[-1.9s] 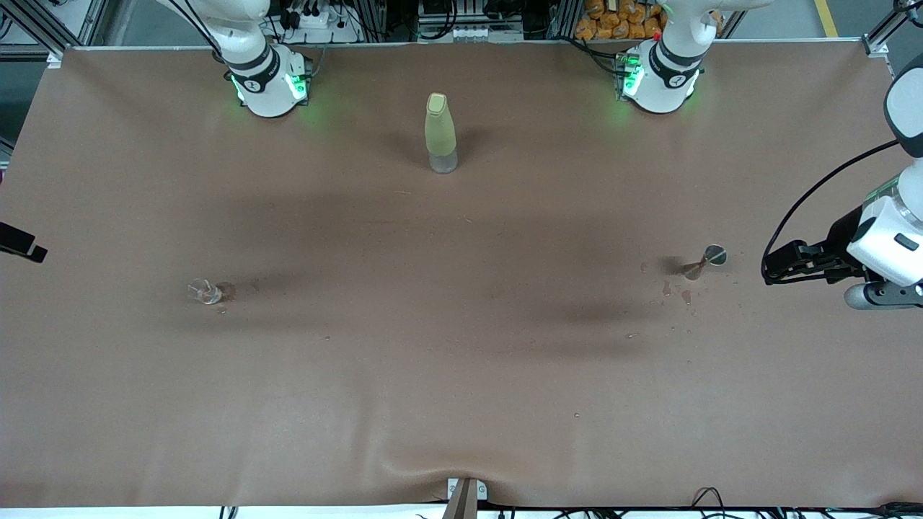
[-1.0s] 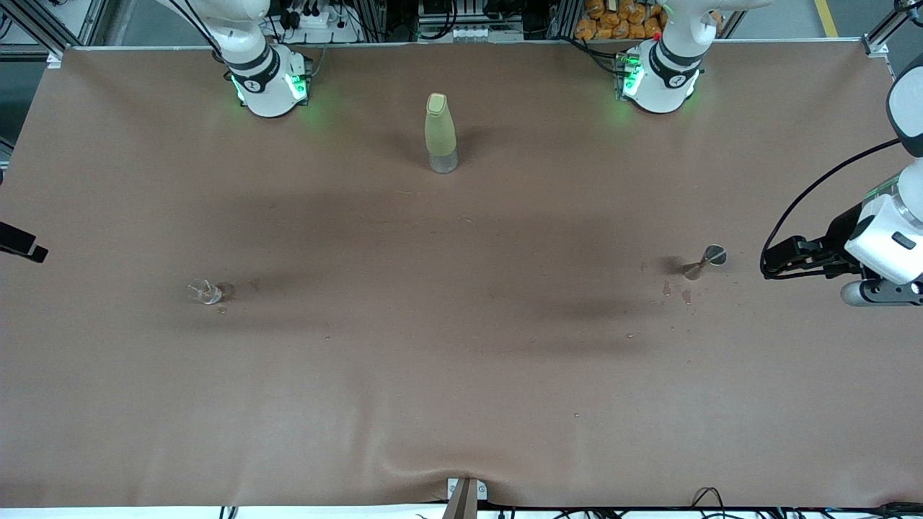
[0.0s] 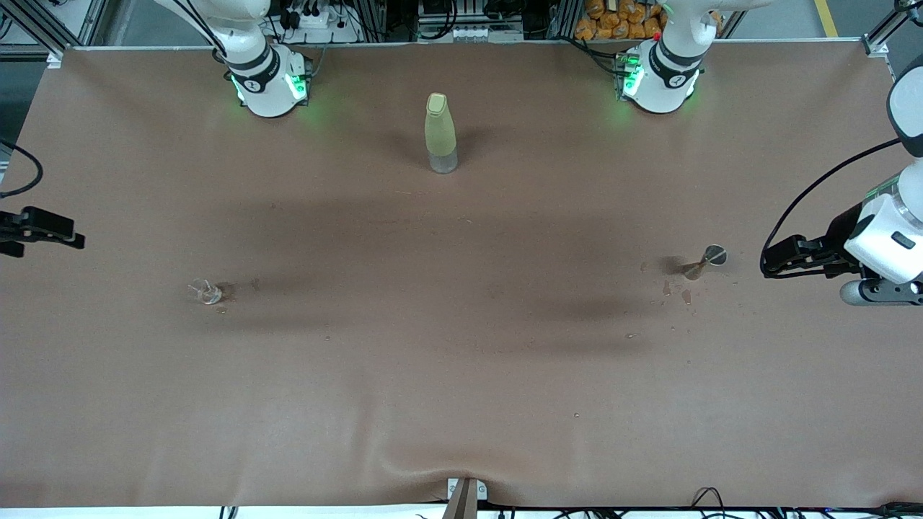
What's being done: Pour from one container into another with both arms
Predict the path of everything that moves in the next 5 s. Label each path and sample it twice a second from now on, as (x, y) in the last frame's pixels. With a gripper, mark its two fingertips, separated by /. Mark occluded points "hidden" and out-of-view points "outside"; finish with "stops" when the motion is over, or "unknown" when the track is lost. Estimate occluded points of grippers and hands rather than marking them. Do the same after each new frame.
robot's left gripper: (767, 273)/(823, 273) (766, 270)/(823, 273) (759, 256)/(810, 284) (797, 252)/(833, 297) (798, 244)/(811, 293) (777, 240)/(777, 286) (757, 243)/(752, 284) (735, 245)/(729, 284) (723, 248)/(717, 285) (713, 250)/(708, 282) (706, 252)/(702, 280)
robot's right gripper: (27, 252)/(83, 243) (82, 276)/(112, 245) (113, 287)/(128, 246) (152, 292)/(163, 252) (172, 296)/(184, 259) (179, 303)/(193, 268) (188, 307)/(202, 274) (199, 308)/(210, 276) (206, 304)/(214, 282) (200, 305)/(207, 286) (207, 314)/(212, 293)

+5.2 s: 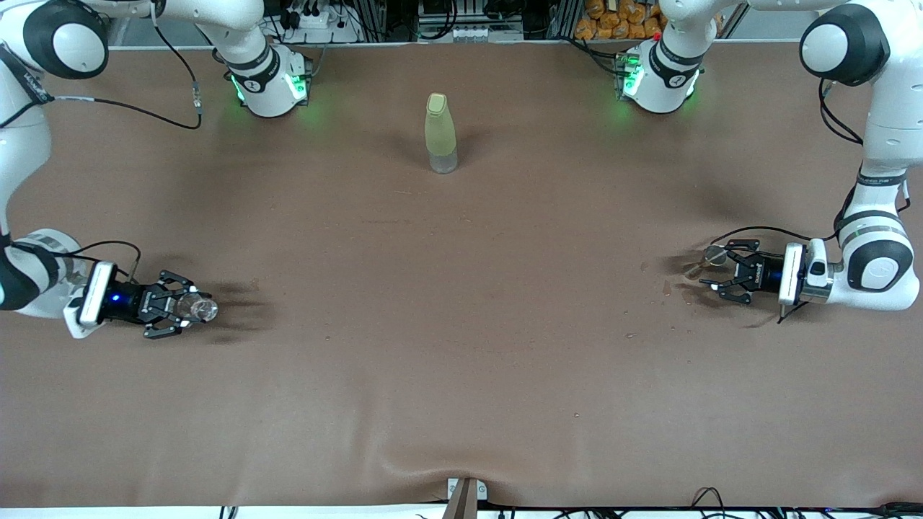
small clear glass cup: (200, 308) (202, 306) (231, 283) (262, 266) (283, 247) (309, 246) (343, 247) (368, 242) (374, 230) (381, 212) (386, 208)
metal jigger: (705, 262) (704, 267) (700, 271) (682, 278) (615, 290) (516, 291) (440, 270) (404, 250) stops
robot's left gripper: (704, 252)/(700, 280) (700, 257)/(697, 275) (698, 262)/(697, 271) (679, 269)/(677, 278) (609, 289)/(607, 298) (509, 290)/(508, 299) (431, 269)/(429, 277) (397, 247)/(396, 255) stops
robot's right gripper: (204, 320)/(209, 298) (208, 319)/(212, 295) (237, 294)/(242, 271) (273, 275)/(277, 251) (290, 258)/(293, 233) (321, 259)/(324, 235) (356, 261)/(359, 237) (382, 255)/(384, 230) (386, 243)/(388, 219) (393, 224)/(396, 200) (401, 216)/(402, 192)

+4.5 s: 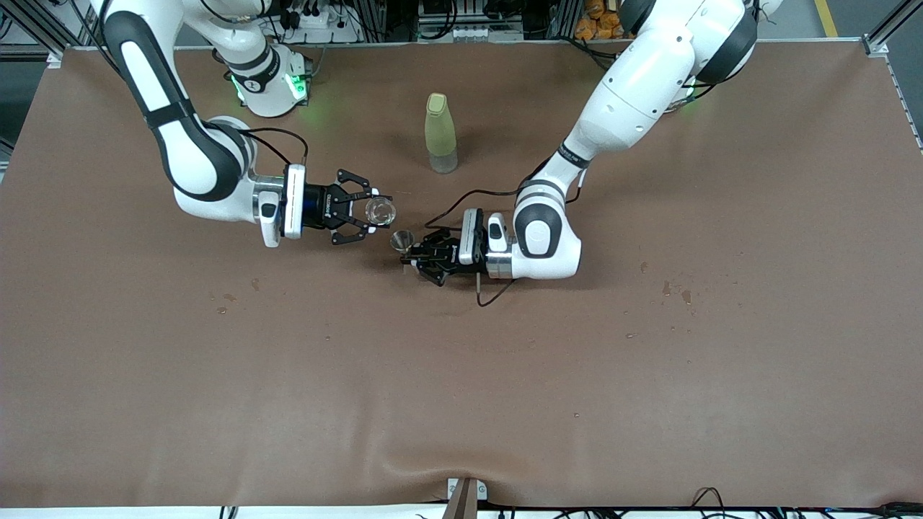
small clear glass cup: (381, 212) (386, 208) (392, 204) (392, 206) (397, 212) (401, 214) (404, 215) stops
robot's right gripper: (393, 224)/(395, 200) (400, 216)/(402, 193) (404, 212)/(406, 189) (404, 214)/(406, 192) (408, 222)/(410, 201) (412, 222)/(413, 203) (412, 222)/(414, 204) (422, 220)/(423, 203) stops

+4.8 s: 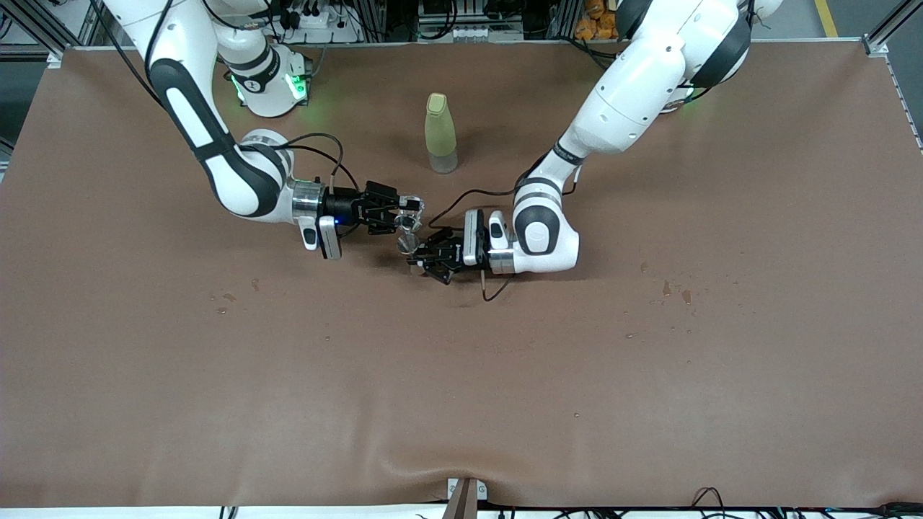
small clear glass cup: (410, 213) (410, 214) (411, 214) (411, 215) (410, 220) (404, 226) (300, 252) (211, 268) (192, 269) (204, 266) (212, 265)
metal jigger: (411, 255) (411, 255) (411, 255) (411, 255) (411, 255) (420, 262) (470, 270) (546, 272) (637, 275) (673, 281) (674, 284)
robot's left gripper: (407, 252)/(406, 260) (408, 252)/(407, 260) (408, 253)/(407, 261) (408, 253)/(407, 261) (408, 253)/(407, 261) (415, 259)/(415, 268) (455, 272)/(455, 281) (540, 271)/(540, 280) (638, 274)/(640, 283) (670, 282)/(673, 291) (666, 284)/(669, 293)
robot's right gripper: (421, 220)/(422, 206) (421, 220)/(422, 208) (422, 219)/(423, 210) (422, 218)/(423, 213) (420, 220)/(419, 220) (418, 228)/(416, 225) (322, 267)/(323, 250) (207, 278)/(212, 255) (201, 284)/(208, 264) (213, 279)/(219, 260) (222, 276)/(227, 257)

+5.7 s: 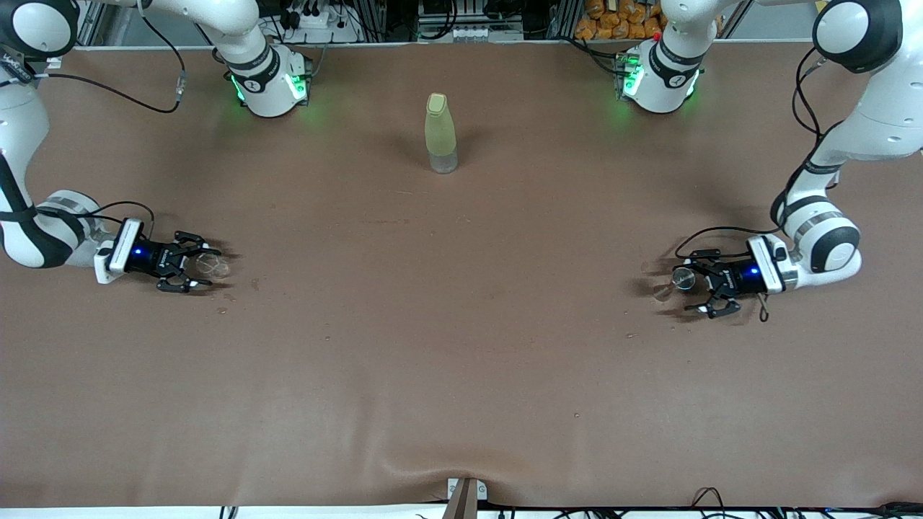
robot's left gripper: (674, 272)/(685, 307) (727, 266)/(735, 306) (779, 257)/(793, 304) (764, 255)/(788, 300) (737, 268)/(777, 296) (716, 280)/(767, 280) (717, 281)/(768, 279) (702, 271)/(758, 273) (720, 260)/(780, 264) (710, 257)/(769, 262) (703, 253)/(762, 260)
robot's right gripper: (210, 282)/(219, 254) (201, 287)/(213, 252) (161, 297)/(170, 258) (130, 318)/(139, 270) (130, 310)/(144, 259) (106, 297)/(138, 249) (56, 253)/(105, 222) (65, 225)/(117, 221) (23, 218)/(75, 224) (20, 209)/(73, 218) (24, 214)/(80, 222)

